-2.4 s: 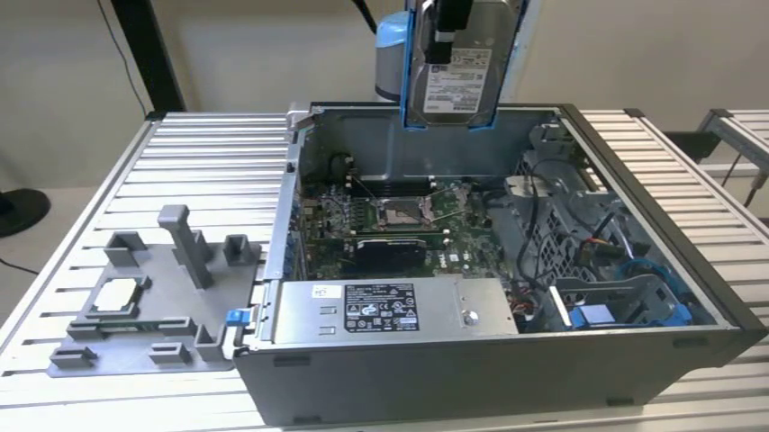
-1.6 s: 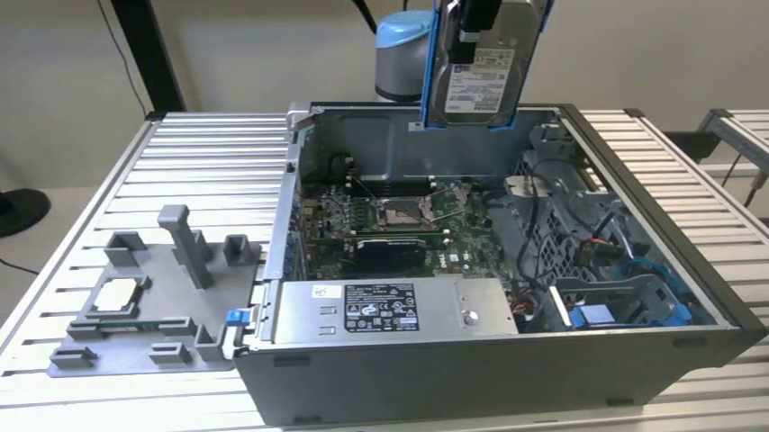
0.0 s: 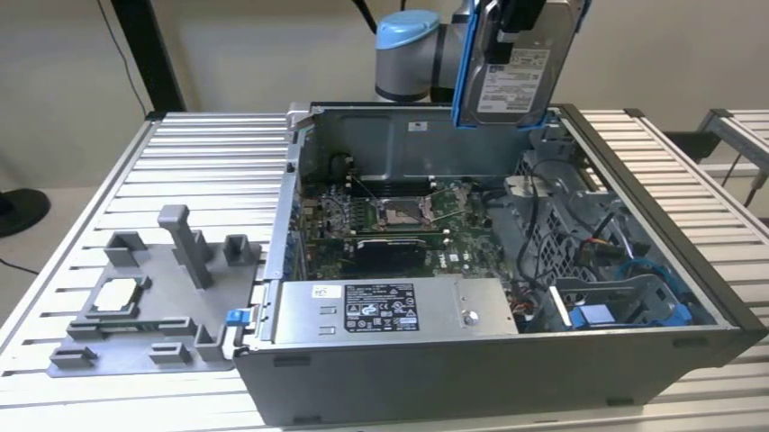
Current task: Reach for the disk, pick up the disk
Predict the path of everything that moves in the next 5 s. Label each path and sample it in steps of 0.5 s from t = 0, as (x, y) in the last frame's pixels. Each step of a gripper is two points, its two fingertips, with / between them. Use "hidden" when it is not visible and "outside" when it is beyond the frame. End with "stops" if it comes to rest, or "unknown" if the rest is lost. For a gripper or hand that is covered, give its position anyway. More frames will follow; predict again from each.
hard disk in blue caddy: (518, 59) (523, 59) (524, 59) (524, 59) (525, 60) (529, 64) (535, 68) (546, 73) (557, 78) (568, 84) (579, 90)
black robot gripper: (496, 62)/(491, 52) (501, 62)/(496, 52) (502, 62)/(497, 52) (502, 62)/(497, 52) (503, 64)/(499, 53) (508, 68)/(503, 57) (513, 73)/(507, 62) (524, 78)/(518, 67) (535, 83)/(528, 72) (546, 90)/(538, 79) (556, 97)/(547, 86)

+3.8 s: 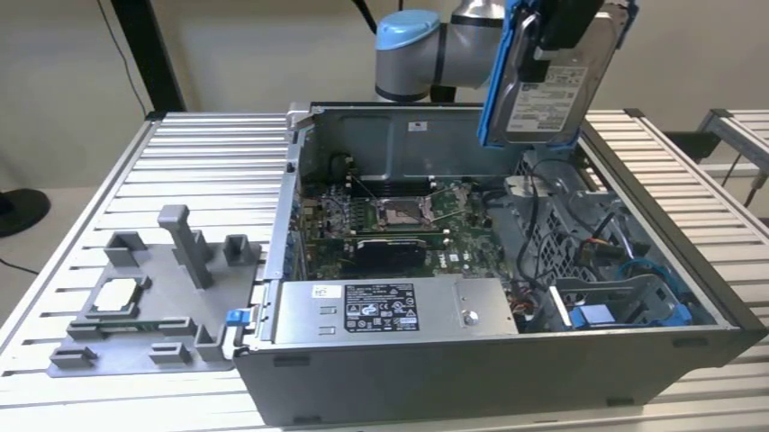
hard disk in blue caddy: (553, 76) (564, 82) (574, 88) (585, 94) (595, 100) (605, 108) (619, 117) (634, 125) (648, 134) (663, 144) (678, 152)
black robot gripper: (531, 80)/(524, 70) (542, 87)/(534, 76) (552, 94)/(544, 83) (562, 101)/(553, 89) (572, 108)/(562, 96) (581, 118)/(571, 105) (593, 128)/(583, 114) (607, 138)/(596, 123) (622, 149)/(610, 134) (637, 159)/(624, 144) (650, 170)/(637, 155)

